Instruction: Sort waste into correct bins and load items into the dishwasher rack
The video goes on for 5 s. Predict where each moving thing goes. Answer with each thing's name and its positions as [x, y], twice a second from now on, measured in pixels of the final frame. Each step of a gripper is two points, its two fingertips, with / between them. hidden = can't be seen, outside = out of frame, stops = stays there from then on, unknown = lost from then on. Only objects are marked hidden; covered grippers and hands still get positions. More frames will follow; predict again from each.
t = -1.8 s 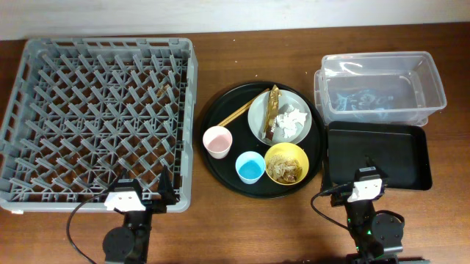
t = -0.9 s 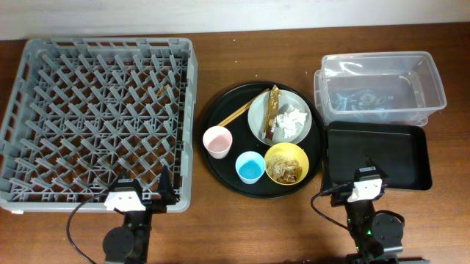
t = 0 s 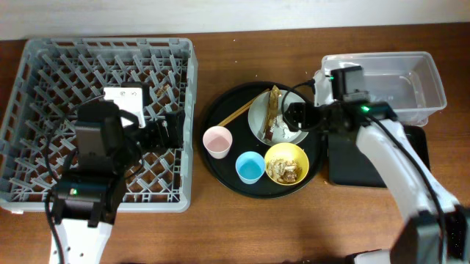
crumpled white napkin: [289, 123] hidden hidden [367, 95] [367, 95] [369, 95] hidden [369, 95] stops
gold snack wrapper: [271, 113] [274, 114] [277, 115] [292, 107] [360, 84] [352, 87] stops
blue cup: [250, 167] [250, 167] [250, 167] [250, 167] [250, 167] [250, 168] [231, 129] [223, 130] [152, 150] [80, 175] [77, 183]
robot's left gripper: [142, 113]/[181, 113] [151, 116]/[188, 115] [151, 116]/[188, 115] [153, 116]/[190, 115] [153, 116]/[190, 115] [153, 115]/[190, 115] [193, 107]/[202, 112] [229, 127]/[231, 136] [230, 126]/[231, 133] [61, 191]/[76, 167] [76, 192]/[99, 160]
robot's right gripper: [285, 117]/[313, 118] [301, 109]/[302, 109] [303, 101]/[328, 104] [272, 119]/[276, 120] [360, 77]/[368, 86] [254, 159]/[270, 157] [246, 121]/[246, 121] [239, 119]/[239, 119] [233, 120]/[233, 115] [256, 136]/[283, 132] [247, 143]/[275, 137]

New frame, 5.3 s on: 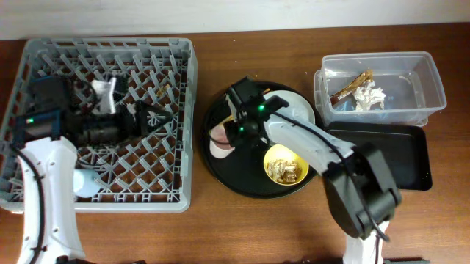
pink cup: [222, 141] [241, 133] [230, 118] [103, 177] [114, 180] [123, 183] stops
yellow bowl: [286, 164] [286, 164] [286, 164] [286, 164] [286, 164] [292, 160] [318, 144] [355, 125] [353, 130] [303, 153] [249, 170]
food scraps: [283, 169] [283, 169] [283, 169] [283, 169] [283, 169] [289, 166] [318, 150] [358, 152] [355, 155] [355, 152] [355, 150]
robot's left gripper: [148, 128]/[168, 116] [226, 124]/[222, 129] [239, 126]/[238, 134] [100, 190]/[122, 173] [101, 191]/[132, 163] [143, 122]/[172, 123] stops
robot's right gripper: [230, 137]/[237, 135] [242, 123]/[242, 123] [224, 117]/[229, 107] [256, 128]/[274, 122] [258, 131]/[276, 126] [258, 157]/[272, 157] [296, 136]/[296, 136] [351, 122]/[351, 122] [354, 124]/[354, 124] [252, 172]/[253, 172] [225, 157]/[257, 128]

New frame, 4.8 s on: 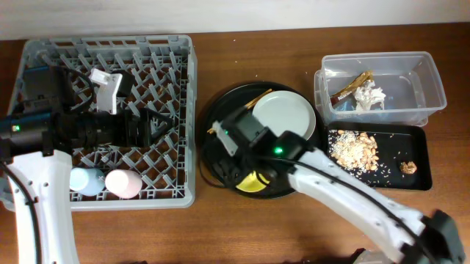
wooden chopstick: [239, 111] [239, 111] [239, 111] [239, 111] [239, 111] [239, 111] [236, 114] [238, 113] [194, 97] [171, 92] [149, 134]
wooden chopstick: [241, 112] [241, 112] [241, 112] [241, 112] [241, 112] [241, 112] [239, 116] [238, 122] [238, 125] stops
robot's left gripper: [143, 122]/[172, 123] [143, 121]/[172, 123] [143, 121]/[172, 123] [219, 96]/[251, 109] [230, 119]/[237, 123] [229, 119]/[236, 123] [228, 115]/[245, 123] [232, 125]/[236, 127] [197, 96]/[197, 96] [173, 106]/[173, 106] [182, 101]/[185, 101]
robot's right gripper: [219, 173]/[238, 158] [321, 135]/[368, 114] [326, 161]/[365, 156] stops

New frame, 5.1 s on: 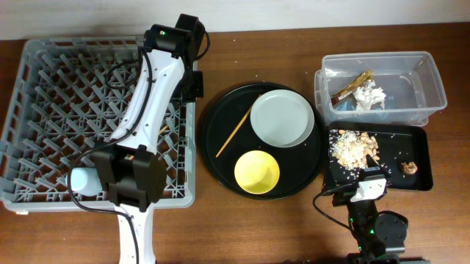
yellow bowl: [257, 172] [257, 172] [262, 173] [265, 174] [265, 174] [215, 151] [145, 119] [117, 108] [99, 111] [113, 98] [119, 91]
wooden chopstick: [238, 125] [238, 126] [200, 108] [180, 103] [178, 110] stops
robot's left gripper: [179, 101]/[187, 101] [229, 129]/[240, 135] [218, 107]/[218, 107] [179, 117]/[190, 117] [243, 166]/[254, 172] [127, 112]/[127, 112] [104, 113]/[104, 113] [114, 126]/[115, 126] [81, 120]/[81, 120] [107, 122]/[117, 121] [82, 99]/[117, 79]

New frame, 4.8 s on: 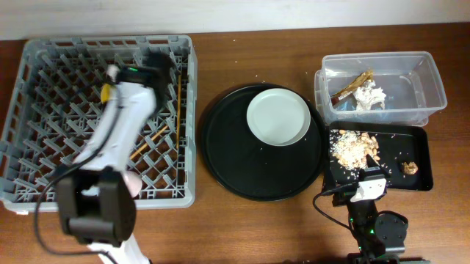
yellow bowl: [116, 93] [123, 89] [111, 102] [94, 119] [113, 114] [111, 115] [117, 118] [130, 123] [135, 125] stops
grey plate: [278, 117] [278, 117] [278, 117] [278, 117] [278, 117] [278, 117] [278, 117] [278, 117] [214, 93] [116, 70] [68, 99]
robot's left gripper: [105, 123]/[125, 119] [97, 110]/[116, 95] [69, 116]/[69, 116] [82, 127]/[82, 127] [99, 117]/[99, 117] [86, 121]/[86, 121] [111, 137]/[135, 138] [223, 108]/[246, 107] [246, 136]/[246, 136] [57, 68]/[57, 68] [50, 103]/[50, 103]

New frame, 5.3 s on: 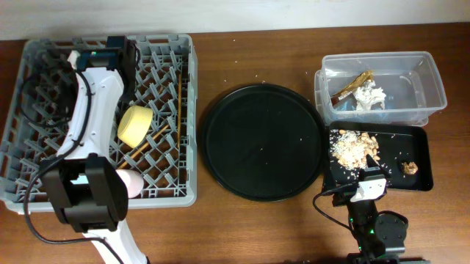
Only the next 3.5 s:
robot's left gripper: [59, 113]/[78, 111] [103, 110]/[154, 103] [106, 118]/[152, 110] [118, 172]/[154, 163] stops

